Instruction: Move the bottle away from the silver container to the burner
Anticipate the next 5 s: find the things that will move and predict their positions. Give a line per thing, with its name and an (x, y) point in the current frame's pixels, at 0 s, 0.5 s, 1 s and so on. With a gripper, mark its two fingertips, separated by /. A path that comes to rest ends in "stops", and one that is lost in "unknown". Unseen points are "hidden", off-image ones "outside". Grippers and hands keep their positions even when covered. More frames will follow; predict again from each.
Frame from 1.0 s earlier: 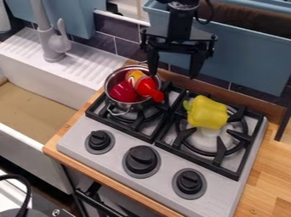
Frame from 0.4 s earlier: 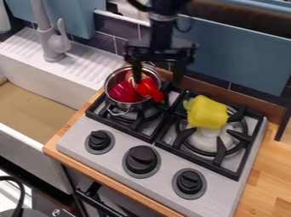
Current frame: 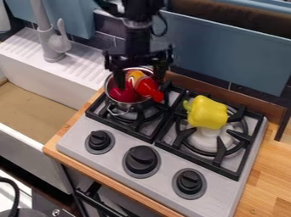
red sauce bottle with yellow label: (143, 85) (143, 85) (143, 85) (143, 85) (142, 80) (140, 75) (140, 71) (143, 71) (148, 82) (172, 123) (171, 140)
black robot gripper: (121, 89)/(160, 83) (131, 95)/(166, 87) (139, 100)/(167, 91) (149, 104)/(168, 97) (150, 99)/(167, 92) (149, 90)/(165, 85) (151, 86)/(167, 80) (158, 88)/(174, 81) (166, 100)/(182, 87) (199, 142)/(212, 130) (198, 156)/(209, 143)

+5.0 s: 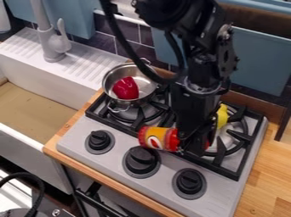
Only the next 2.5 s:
red sauce bottle with yellow label: (171, 140) (166, 140) (163, 143) (163, 147) stops
black robot gripper: (198, 156)/(209, 143) (194, 157)/(205, 143) (188, 151)/(202, 134) (177, 135)/(199, 114) (167, 115)/(195, 94) (156, 87)/(193, 73)

